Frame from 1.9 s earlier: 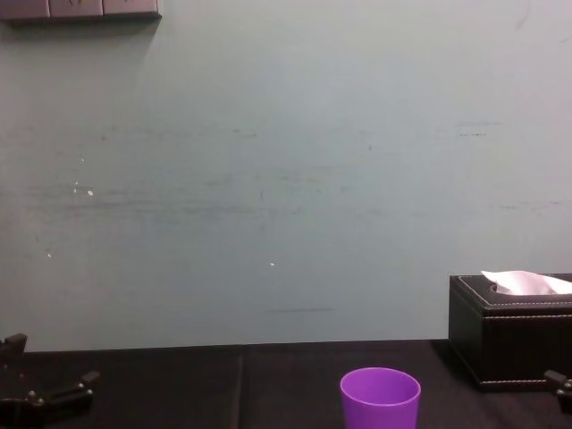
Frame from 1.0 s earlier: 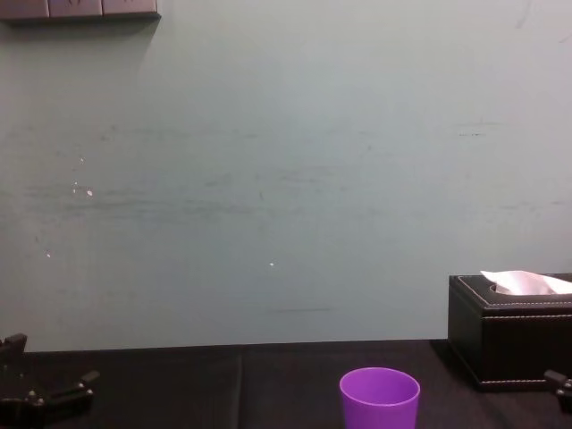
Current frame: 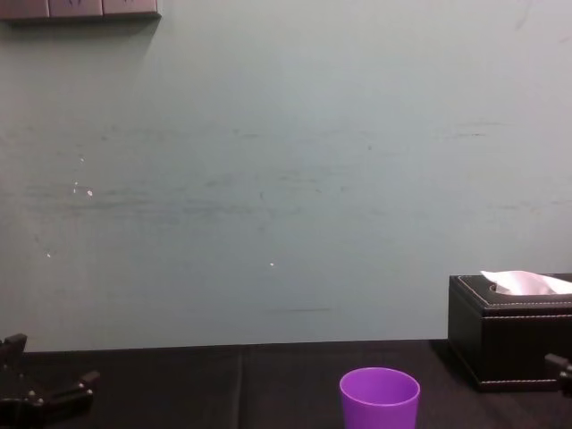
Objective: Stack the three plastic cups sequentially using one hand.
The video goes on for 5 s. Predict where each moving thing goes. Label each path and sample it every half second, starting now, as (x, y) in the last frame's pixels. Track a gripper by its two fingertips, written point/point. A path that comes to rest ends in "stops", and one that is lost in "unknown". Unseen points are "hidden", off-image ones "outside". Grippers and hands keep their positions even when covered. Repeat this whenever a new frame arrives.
blue plastic cup: hidden hidden hidden hidden hidden hidden hidden hidden hidden (510, 419) (472, 380)

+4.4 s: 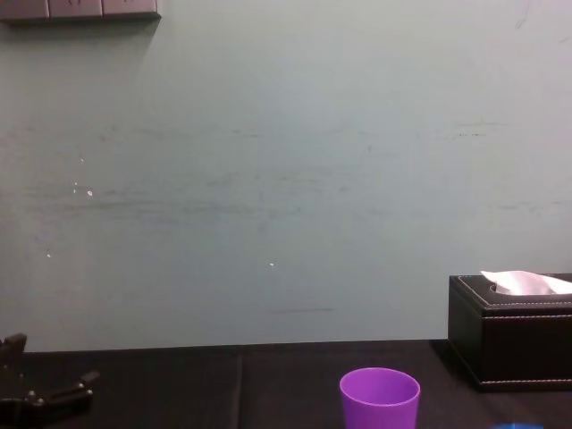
blue plastic cup: (517, 427) (480, 388) (442, 349) (405, 309) (392, 333) (381, 355) (381, 359) (381, 404) stops
right gripper: outside outside outside (381, 307)/(420, 279) (368, 332)/(407, 302) (357, 355)/(396, 324) (357, 359)/(396, 328) (353, 364)/(402, 324) (356, 363)/(405, 324) (406, 357)/(450, 314) (477, 395)/(522, 386)

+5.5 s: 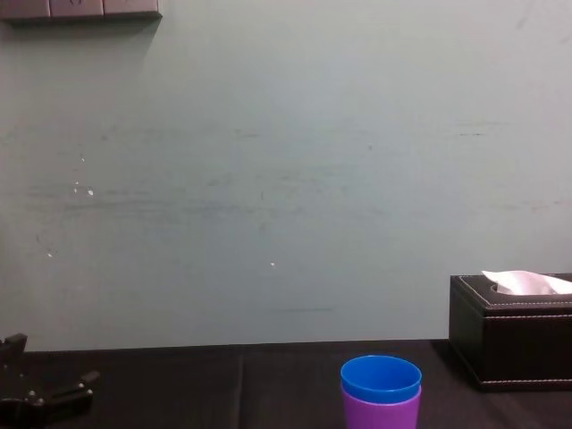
yellow-green plastic cup: hidden hidden hidden hidden hidden hidden hidden (379, 407) (407, 350) (409, 311) (399, 301)
right gripper: outside outside outside outside outside outside outside (373, 424)/(409, 377) (386, 364)/(423, 324) (388, 314)/(426, 281) (378, 303)/(414, 273)

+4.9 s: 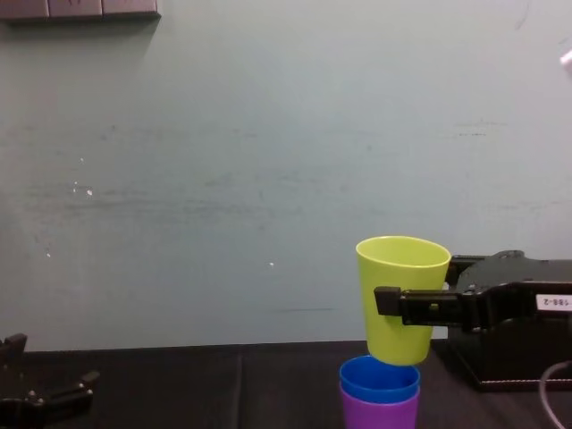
yellow-green plastic cup: (401, 298) (390, 311) (381, 325) (380, 336) (380, 338) (380, 371) (380, 393) stops
right gripper: (380, 300)/(416, 271) (369, 313)/(406, 284) (361, 327)/(397, 298) (358, 339)/(396, 310) (358, 340)/(396, 311) (356, 343)/(399, 310) (355, 344)/(402, 309) (367, 338)/(415, 303) (411, 330)/(462, 297) (483, 346)/(537, 312) (526, 386)/(570, 349)

